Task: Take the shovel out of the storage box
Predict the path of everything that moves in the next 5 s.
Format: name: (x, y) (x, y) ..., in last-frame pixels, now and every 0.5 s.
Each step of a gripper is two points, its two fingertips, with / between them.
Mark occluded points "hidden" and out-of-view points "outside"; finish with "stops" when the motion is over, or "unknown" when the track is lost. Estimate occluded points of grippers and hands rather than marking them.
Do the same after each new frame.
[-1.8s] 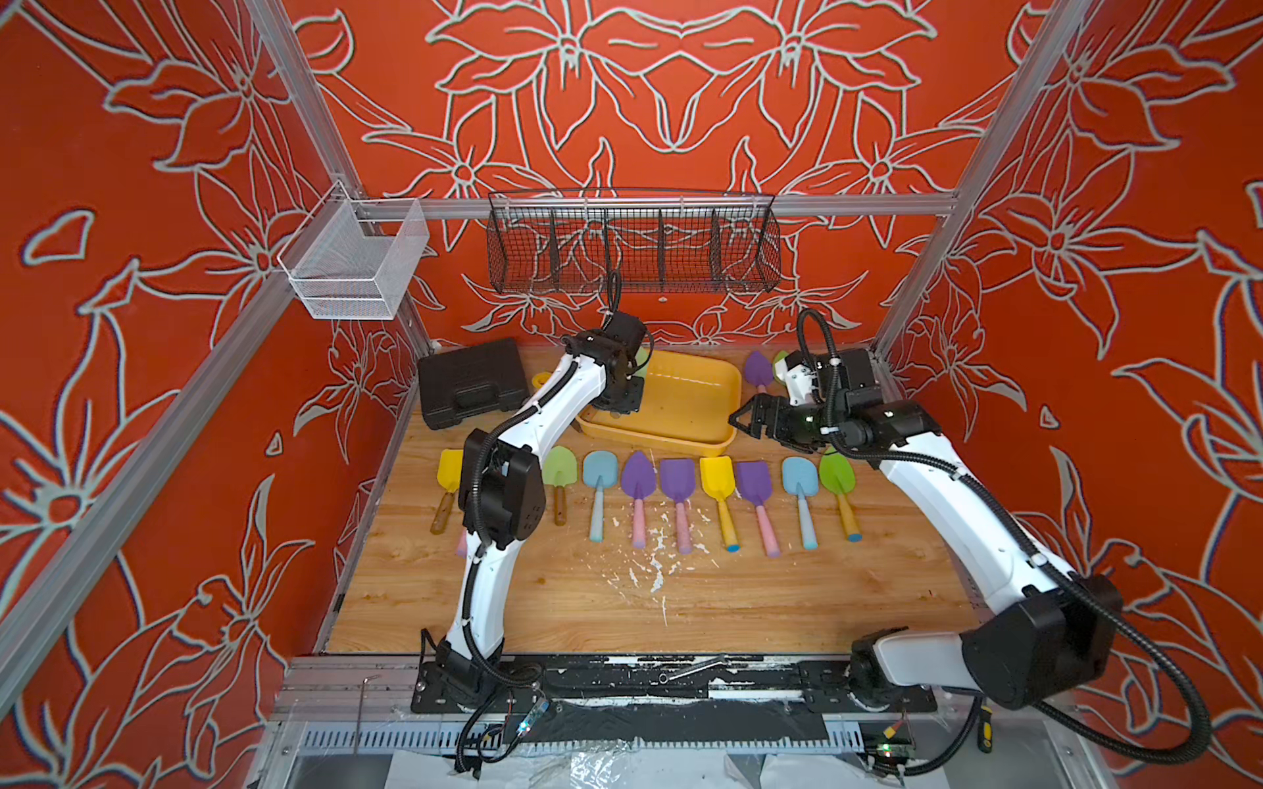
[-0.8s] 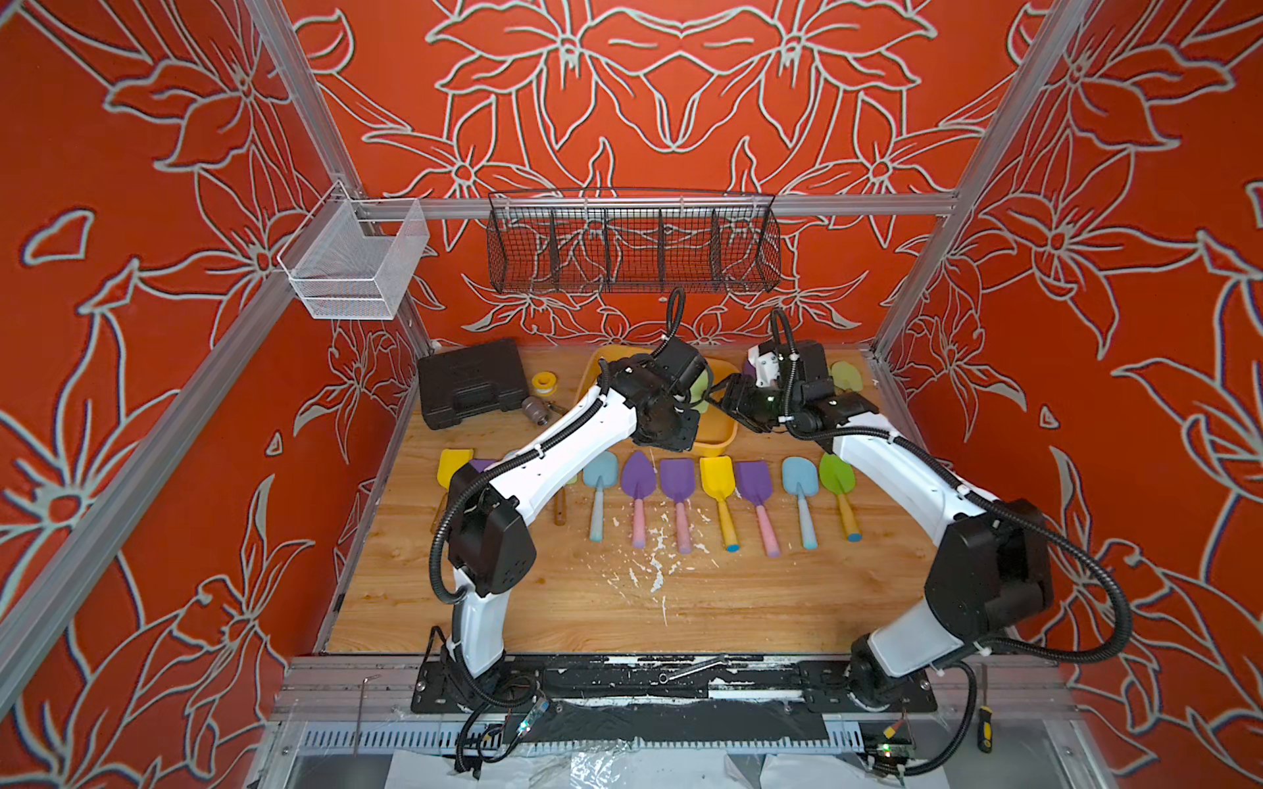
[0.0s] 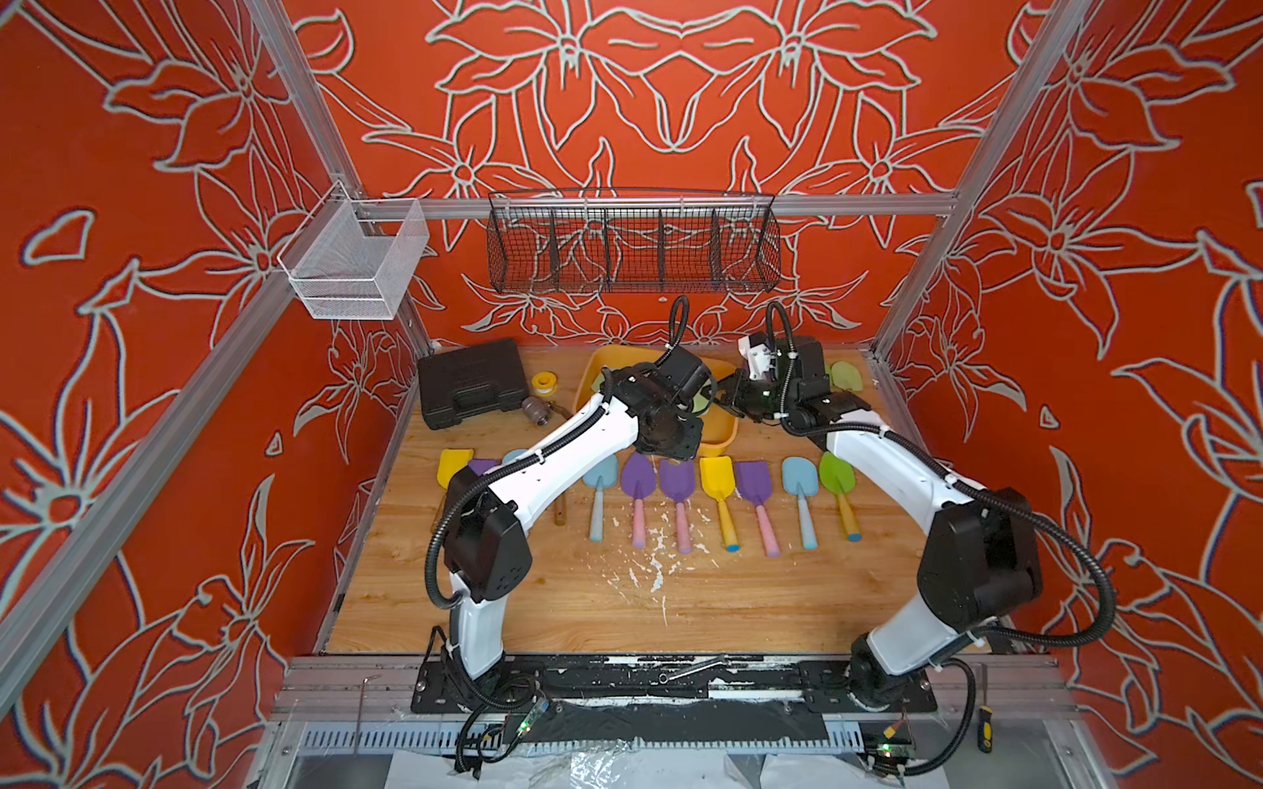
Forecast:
light green shovel with wooden handle: (697, 414) (699, 426) (703, 434) (707, 440) (707, 440) (710, 443) (704, 436) (703, 436) (703, 436) (706, 436) (743, 428)
left gripper: (689, 446)/(697, 438) (687, 437)/(689, 426) (689, 434)/(691, 428) (689, 428)/(691, 422) (687, 430)/(689, 424) (692, 435)/(694, 429) (687, 426)/(689, 418) (687, 427)/(689, 419) (687, 428)/(689, 420) (693, 430)/(692, 414) (688, 400)/(693, 382)
right gripper: (707, 393)/(720, 408) (707, 403)/(712, 412) (707, 410)/(710, 416) (708, 416)/(712, 422) (708, 418)/(712, 424) (708, 421)/(726, 443) (726, 437)/(745, 464) (713, 458)/(726, 478) (705, 471)/(714, 486) (705, 473)/(713, 484) (742, 462)/(749, 472)

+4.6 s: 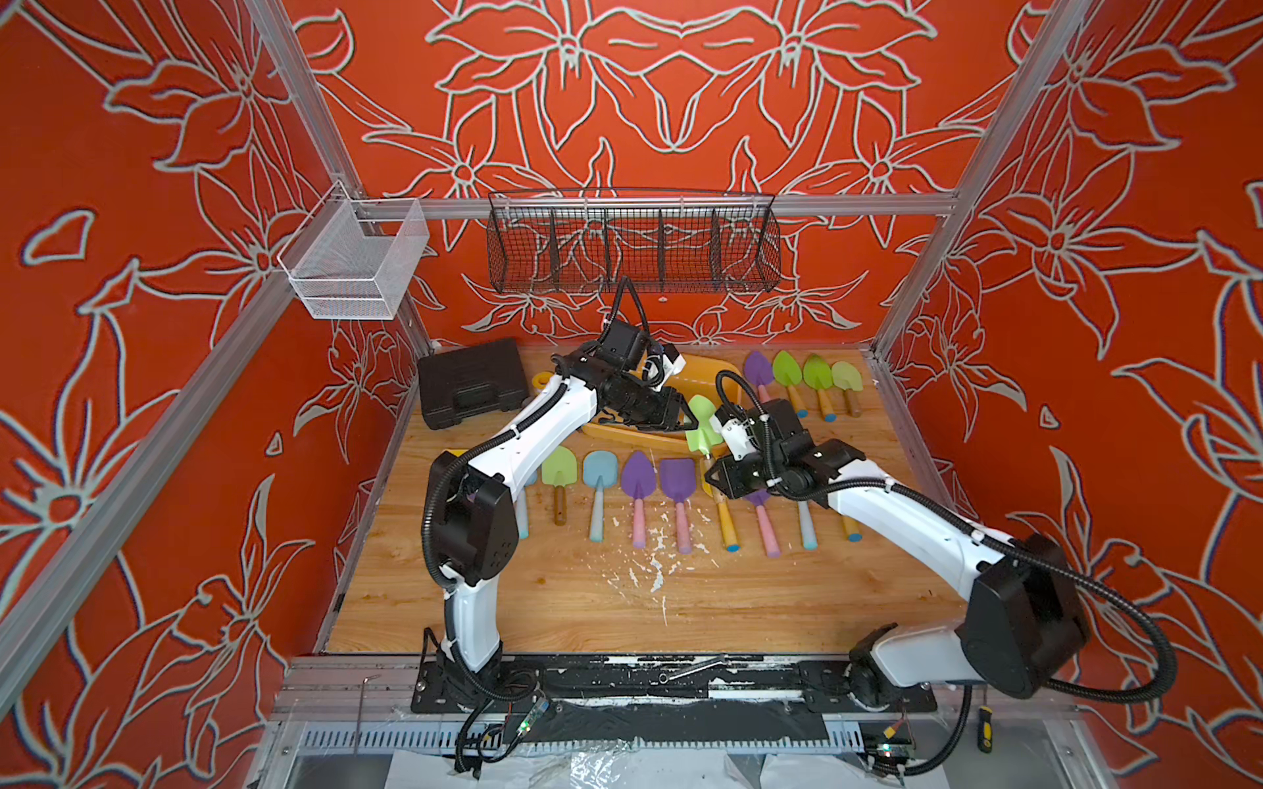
light green shovel with wooden handle: (707, 436) (752, 426) (821, 429) (857, 450) (884, 475) (878, 487) stops
left gripper: (695, 430)/(693, 412) (687, 393)/(693, 375) (670, 399)/(683, 375) (664, 413)/(679, 388) (661, 428)/(677, 404) (661, 428)/(677, 404) (662, 428)/(678, 404) (663, 428)/(680, 404) (667, 421)/(680, 396) (675, 405)/(679, 377) (658, 402)/(667, 389)
right gripper: (705, 473)/(712, 483) (752, 460)/(758, 469) (819, 458)/(827, 466) (857, 475)/(865, 480) (886, 497)/(896, 497) (880, 504)/(890, 504) (878, 504)/(889, 504) (873, 502)/(893, 503) (866, 476)/(885, 484) (849, 422)/(862, 447) (801, 418)/(817, 449)

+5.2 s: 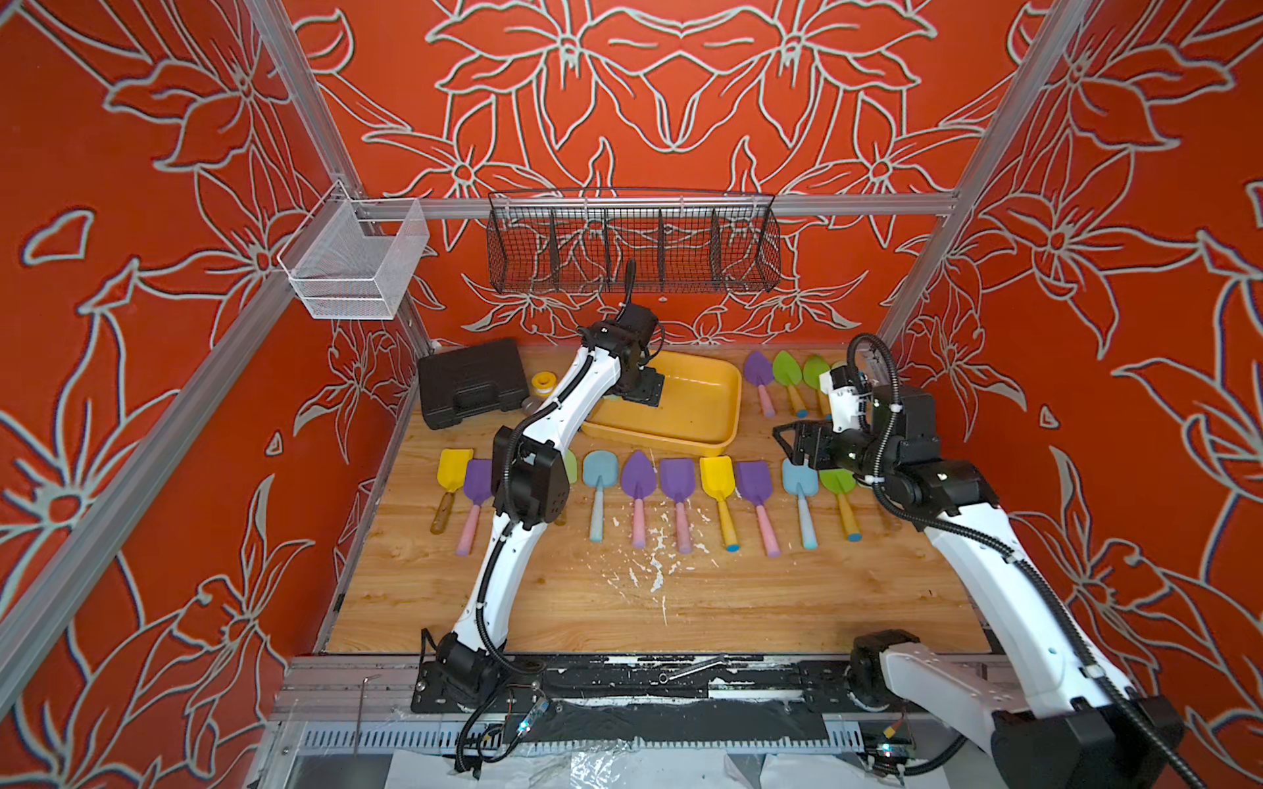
left gripper: (643, 404)/(659, 402) (616, 404)/(634, 404) (606, 414)/(624, 416) (602, 416)/(618, 418) (602, 415)/(617, 417) (602, 412)/(615, 412) (606, 409)/(617, 409) (613, 409)/(624, 409) (620, 413)/(632, 413) (624, 424)/(636, 424) (621, 428)/(632, 428)
right gripper: (774, 430)/(793, 460) (754, 438)/(776, 466) (750, 440)/(772, 469) (752, 440)/(774, 469) (758, 443)/(779, 474) (762, 451)/(781, 481) (762, 456)/(780, 486) stops

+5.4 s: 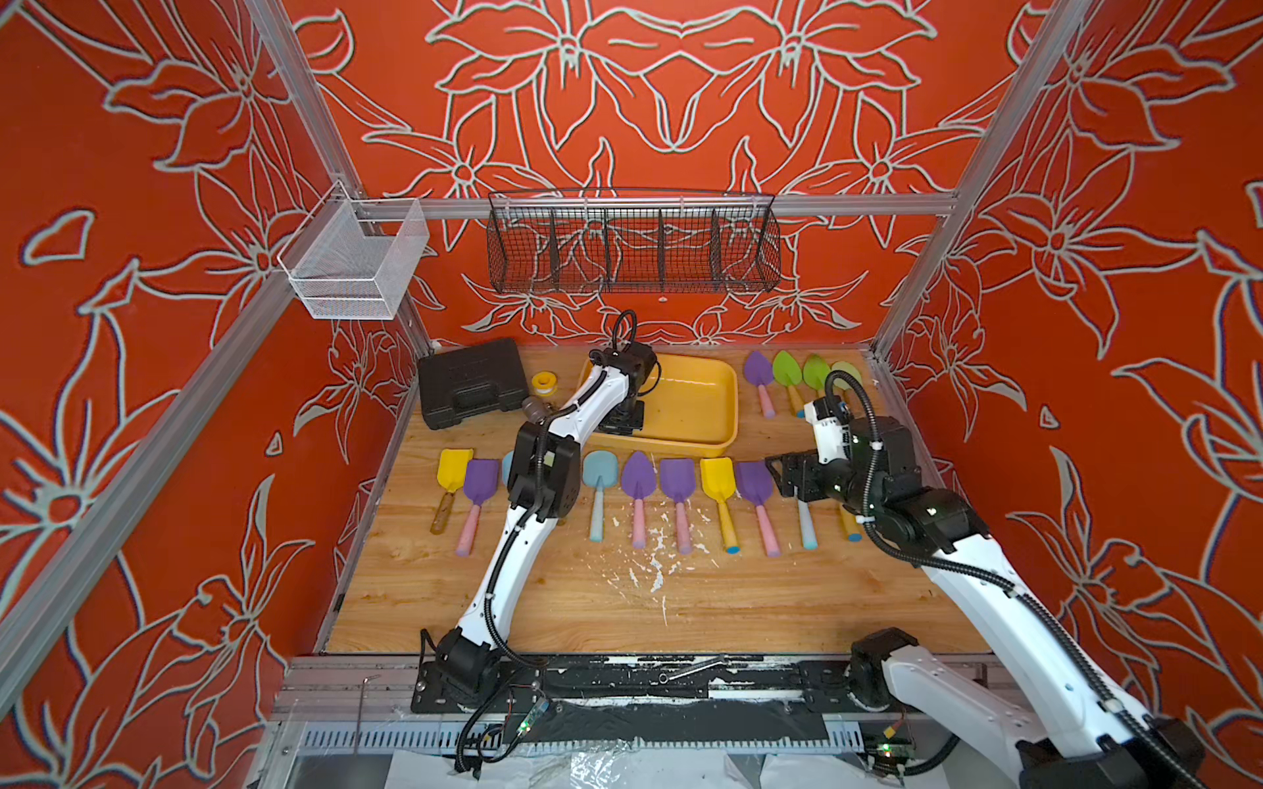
light green shovel with wooden handle: hidden (616, 393) (606, 402) (572, 432) (509, 450) (476, 469) (438, 486) hidden hidden hidden hidden
left gripper: (618, 432)/(629, 432) (614, 416)/(626, 416) (602, 430)/(614, 430) (566, 468)/(577, 468) (501, 489)/(511, 487) (464, 507)/(474, 505) (433, 512)/(443, 510) (416, 513)/(426, 512) (409, 511)/(419, 511) stops
right gripper: (766, 462)/(783, 495) (770, 462)/(785, 495) (772, 466)/(787, 499) (775, 468)/(791, 504) (774, 473)/(789, 509) (762, 469)/(778, 505) (750, 467)/(771, 501) (743, 469)/(765, 500) (740, 469)/(762, 499) stops

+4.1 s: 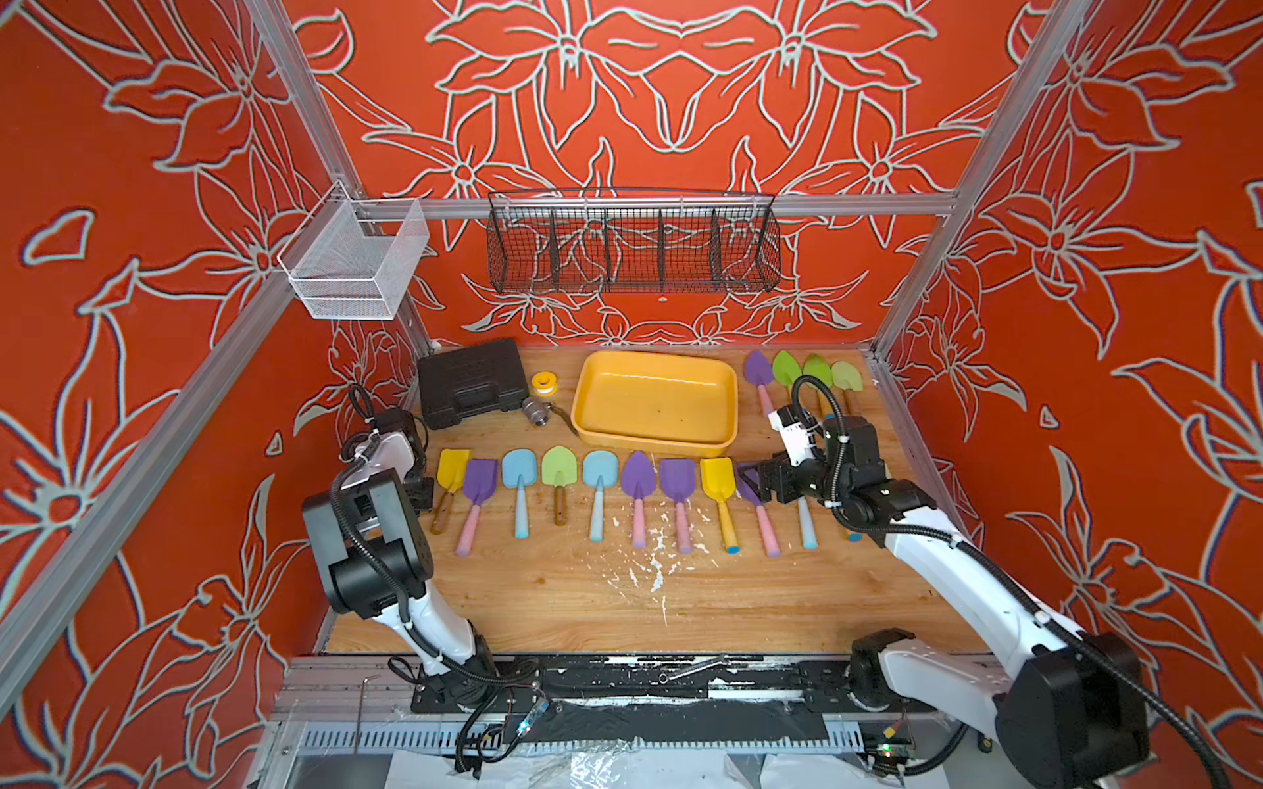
left gripper: (408, 511)/(418, 511) (406, 512)/(416, 512) (404, 513)/(413, 513) (398, 513)/(409, 513) (388, 512)/(405, 512) (395, 503)/(419, 502) (426, 483)/(456, 479) (507, 473)/(505, 424) (524, 482)/(520, 442) (528, 499)/(523, 465) (533, 503)/(529, 468)
right gripper: (740, 469)/(762, 499) (738, 466)/(759, 495) (735, 463)/(757, 491) (734, 462)/(756, 491) (734, 464)/(756, 493) (736, 462)/(758, 491) (742, 458)/(764, 485) (778, 440)/(791, 479) (799, 454)/(802, 492) (798, 467)/(798, 500) (794, 466)/(794, 499)

